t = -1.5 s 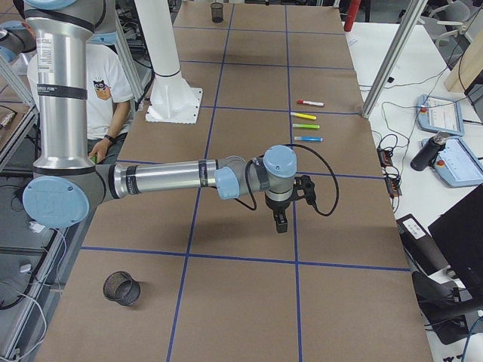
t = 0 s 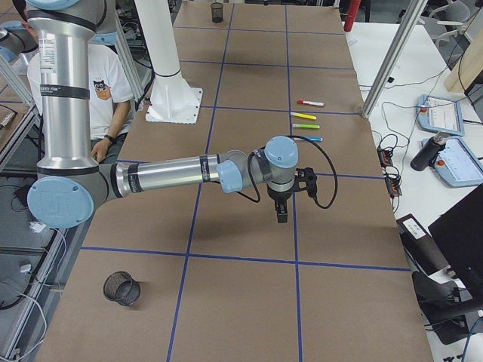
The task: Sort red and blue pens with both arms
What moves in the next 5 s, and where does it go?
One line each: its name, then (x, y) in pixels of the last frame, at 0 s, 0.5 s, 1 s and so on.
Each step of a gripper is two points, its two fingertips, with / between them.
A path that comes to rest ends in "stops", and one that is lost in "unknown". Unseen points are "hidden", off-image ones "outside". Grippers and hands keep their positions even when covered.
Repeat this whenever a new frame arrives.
white pen with red cap: (310, 103) (310, 103) (310, 103) (310, 103) (310, 103) (310, 103) (310, 103) (309, 96) (308, 86) (297, 62) (284, 35)
robot's left gripper: (269, 7)/(265, 10) (277, 27)/(272, 31) (283, 50)/(279, 55) (287, 74)/(284, 81) (296, 91)/(293, 99) (300, 97)/(298, 105) (300, 101)/(298, 107) (300, 104)/(299, 105) (298, 90)/(298, 91) (288, 61)/(288, 62) (277, 36)/(277, 37)
robot's right gripper: (278, 195)/(281, 219) (277, 186)/(281, 209) (274, 177)/(279, 199) (270, 170)/(276, 191) (270, 165)/(275, 186) stops

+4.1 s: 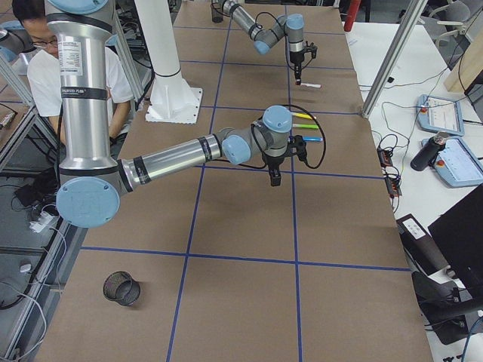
white pen with red cap: (308, 84) (295, 58) (282, 31) (265, 14) (254, 8) hidden hidden hidden hidden hidden (217, 3)
robot's left gripper: (297, 86)/(297, 88) (286, 56)/(286, 57) (275, 33)/(275, 34) (258, 13)/(259, 14) (239, 10)/(240, 11) (235, 3)/(235, 4) outside outside outside outside outside
robot's right gripper: (269, 163)/(274, 184) (269, 163)/(273, 184) (268, 164)/(273, 184) (267, 164)/(271, 184) (266, 163)/(271, 183) (268, 158)/(272, 177) (268, 156)/(272, 176) stops

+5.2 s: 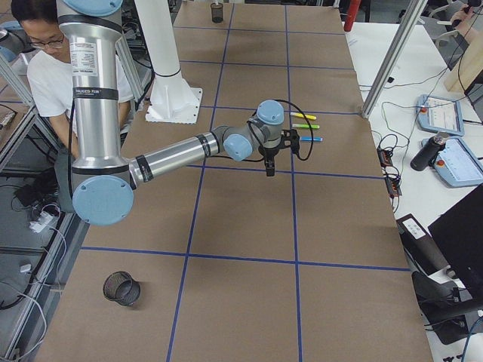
robot's left gripper: outside outside outside outside outside outside outside/(276, 2) (285, 1)/(285, 5) stops
robot's right gripper: (267, 155)/(269, 175) (267, 156)/(270, 175) (267, 156)/(270, 175) (272, 151)/(272, 170) (276, 146)/(274, 165) (279, 149)/(277, 168) (282, 144)/(280, 163) (284, 131)/(281, 148) (289, 131)/(288, 145) (297, 132)/(298, 144) (297, 134)/(298, 143)

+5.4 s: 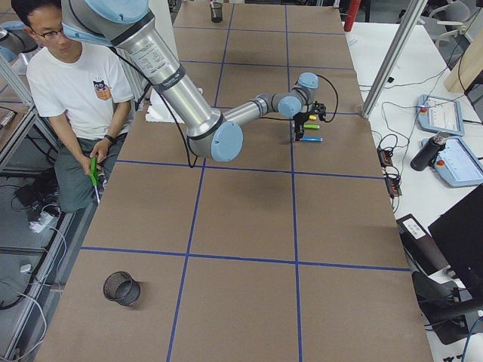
blue pen: (308, 139) (308, 139) (313, 143) (319, 148) (323, 172) (306, 224) (280, 262) (231, 268) (182, 274) (143, 278) (124, 281)
robot's left gripper: (285, 0)/(285, 4) (285, 1)/(285, 4) (284, 1)/(284, 4) (284, 1)/(284, 4) (283, 1)/(283, 4) (281, 1)/(281, 3) (279, 1)/(279, 3) (278, 1)/(277, 3) (275, 3)/(274, 4) stops
robot's right gripper: (296, 133)/(297, 140) (296, 134)/(296, 140) (295, 137)/(296, 141) (303, 138)/(303, 141) (313, 169)/(313, 172) (304, 227)/(305, 231) (253, 270)/(254, 274) (192, 284)/(192, 290) (154, 277)/(153, 282) (122, 266)/(120, 272) (94, 266)/(91, 272)

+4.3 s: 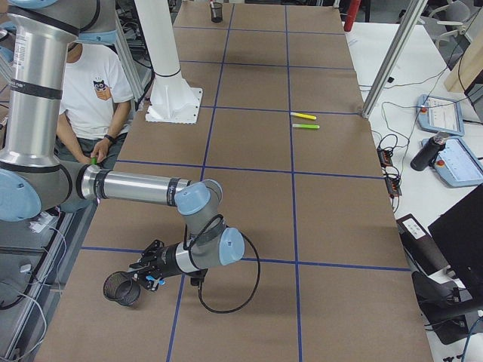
blue pen: (149, 278) (130, 280) (110, 282) (101, 286) (101, 288) hidden hidden (122, 287) stops
robot's left gripper: (274, 2)/(273, 4) (274, 1)/(272, 2) outside/(270, 1) outside outside outside outside outside stops
robot's right gripper: (132, 268)/(131, 274) (100, 266)/(98, 272) (89, 270)/(86, 276) (91, 278)/(88, 284) (92, 281)/(90, 287) (111, 273)/(101, 296) (165, 260)/(160, 290) (221, 244)/(227, 273) (258, 235)/(268, 262) (269, 211)/(275, 237) (272, 209)/(279, 235)

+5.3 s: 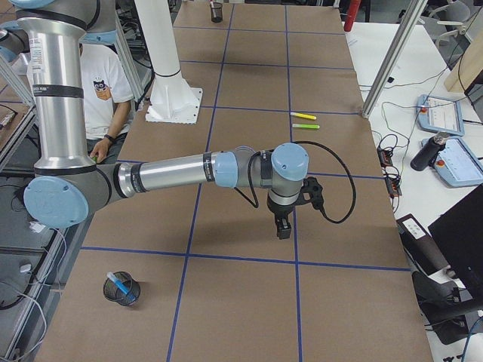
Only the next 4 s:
robot's right gripper: (274, 208)/(280, 234) (273, 205)/(279, 230) (273, 200)/(279, 225) (272, 198)/(278, 222) (271, 198)/(277, 222) (269, 199)/(275, 224) stops

